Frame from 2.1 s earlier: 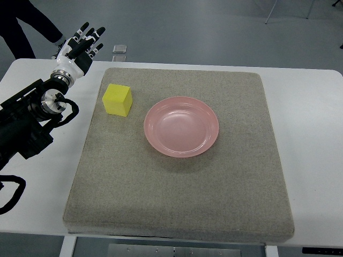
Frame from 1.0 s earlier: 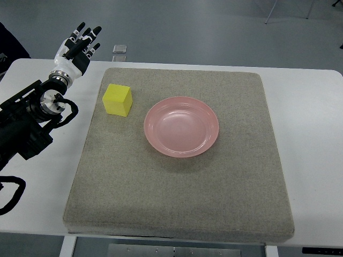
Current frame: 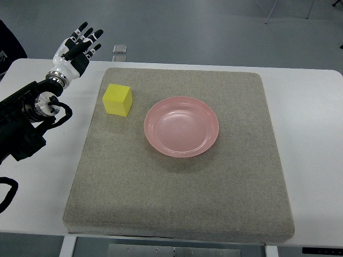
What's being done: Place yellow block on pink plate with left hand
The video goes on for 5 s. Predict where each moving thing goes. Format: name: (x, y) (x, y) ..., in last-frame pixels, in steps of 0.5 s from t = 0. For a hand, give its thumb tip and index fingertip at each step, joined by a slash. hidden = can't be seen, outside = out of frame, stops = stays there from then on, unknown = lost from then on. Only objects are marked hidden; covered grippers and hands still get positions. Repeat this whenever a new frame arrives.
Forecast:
yellow block: (117, 100) (117, 100) (117, 100) (117, 100) (117, 100) (117, 100) (117, 101) (117, 99) (125, 89) (152, 96) (176, 109)
black and white robot hand: (102, 31)/(86, 23) (110, 53)/(101, 23) (106, 83)/(116, 45) (102, 103)/(125, 67) (108, 112)/(133, 78) (113, 113)/(134, 88) (116, 110)/(130, 94) (119, 105)/(128, 93) (127, 95)/(137, 83) (151, 104)/(165, 92) (175, 117)/(189, 105)

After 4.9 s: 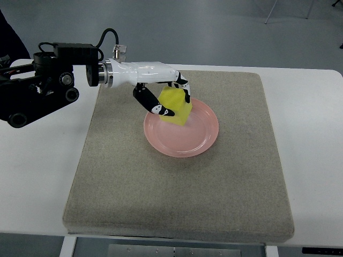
yellow block: (175, 106) (179, 121) (177, 124) (183, 124) stops
black and white robot hand: (174, 114)/(188, 102) (179, 128)/(193, 118) (176, 132)/(193, 118) (167, 130)/(199, 101) (140, 108)/(169, 74) (116, 81)/(132, 41) (107, 57)/(106, 16) (108, 35)/(90, 3) (105, 25)/(83, 10) (104, 28)/(86, 22) (108, 30)/(92, 25)

